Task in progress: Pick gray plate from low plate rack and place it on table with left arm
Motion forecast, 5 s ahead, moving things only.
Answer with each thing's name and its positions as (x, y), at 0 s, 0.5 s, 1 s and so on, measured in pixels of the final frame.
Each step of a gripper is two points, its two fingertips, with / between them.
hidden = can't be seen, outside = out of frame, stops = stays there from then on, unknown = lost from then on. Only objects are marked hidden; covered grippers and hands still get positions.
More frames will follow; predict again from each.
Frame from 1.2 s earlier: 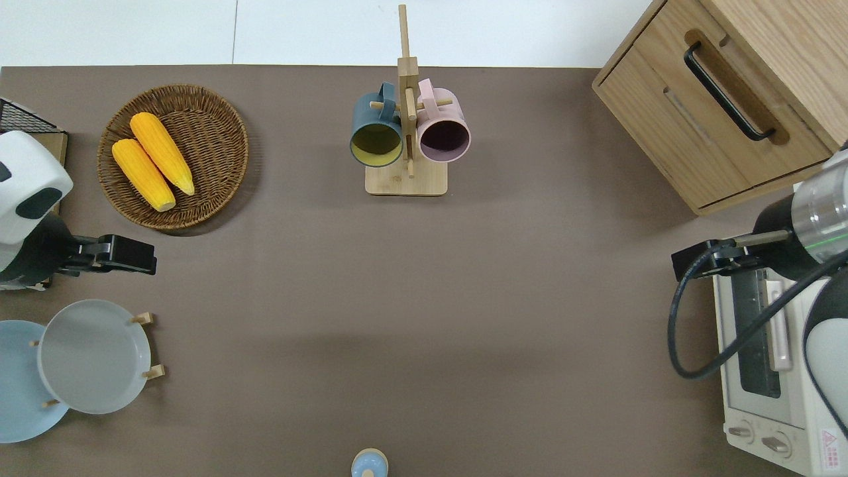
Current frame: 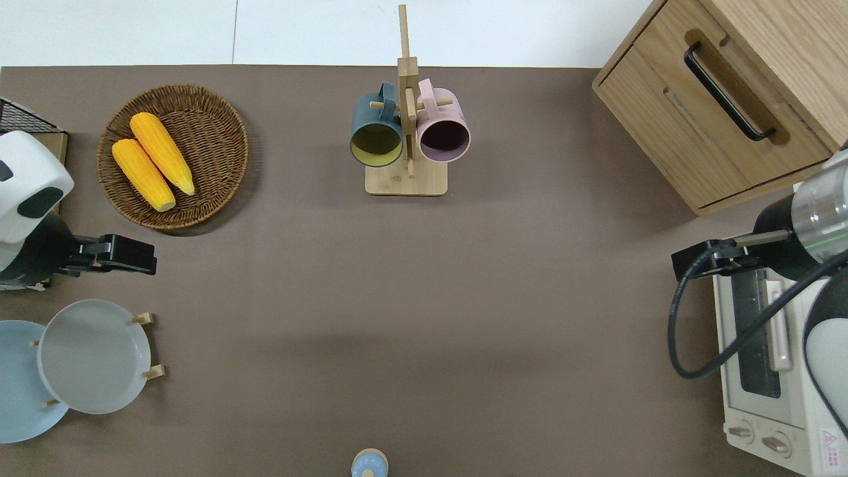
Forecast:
robot's left gripper: (152, 274)/(81, 277) (148, 300)/(78, 303) (151, 334)/(82, 337) (149, 345)/(79, 350) (112, 342)/(40, 353) (88, 344)/(17, 358) (68, 350)/outside (79, 354)/(8, 367) (82, 354)/(18, 366) (58, 357)/(48, 359) (49, 359)/(39, 361)

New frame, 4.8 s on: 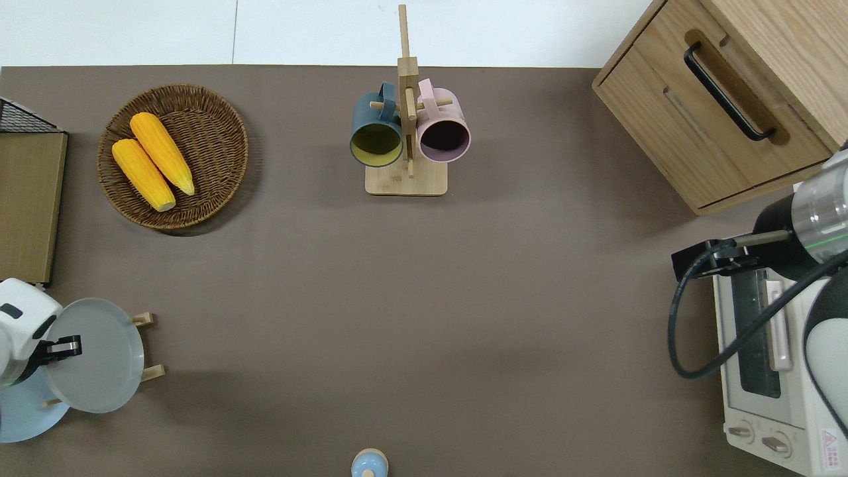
gray plate: (91, 355) (79, 358) (74, 354) (151, 345) (209, 343) (231, 337) (255, 340) (274, 348) (277, 351) (282, 349) (286, 348)
robot's left gripper: (57, 356)/(47, 358) (27, 359)/(16, 361) (27, 356)/(16, 359) (111, 344)/(102, 346) (169, 335)/(162, 336) (190, 330)/(184, 330) (221, 330)/(216, 331) (242, 343)/(237, 343) (246, 343)/(235, 343) (250, 342)/(224, 342) (233, 332)/(199, 332)

